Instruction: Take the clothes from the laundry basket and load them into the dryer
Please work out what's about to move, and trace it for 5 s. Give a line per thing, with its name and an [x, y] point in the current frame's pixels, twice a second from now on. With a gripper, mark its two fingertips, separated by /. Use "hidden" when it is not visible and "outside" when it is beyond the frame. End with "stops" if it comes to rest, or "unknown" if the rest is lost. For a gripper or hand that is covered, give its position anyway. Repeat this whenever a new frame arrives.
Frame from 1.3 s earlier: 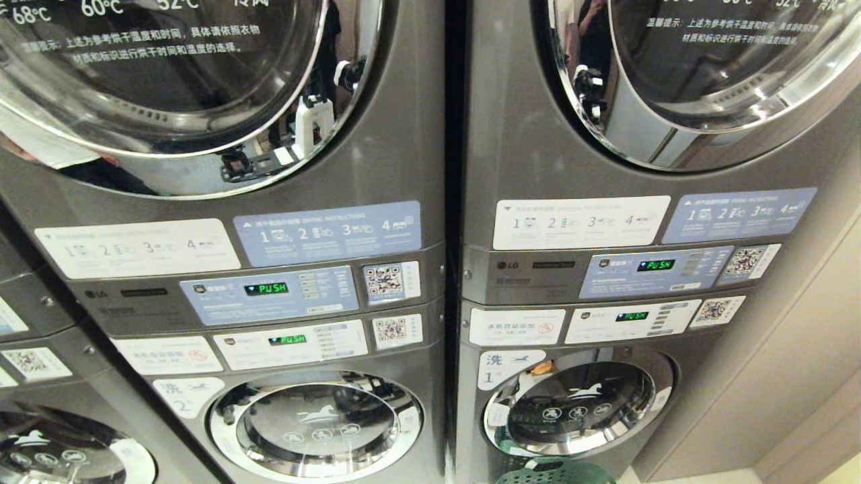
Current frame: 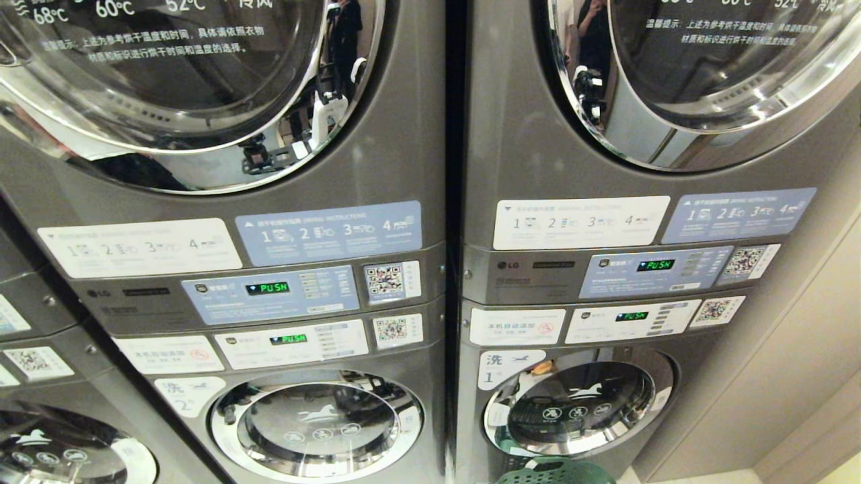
robot's left gripper: outside outside outside outside [9, 31]/[11, 30] outside outside outside outside [15, 335]/[19, 334] outside

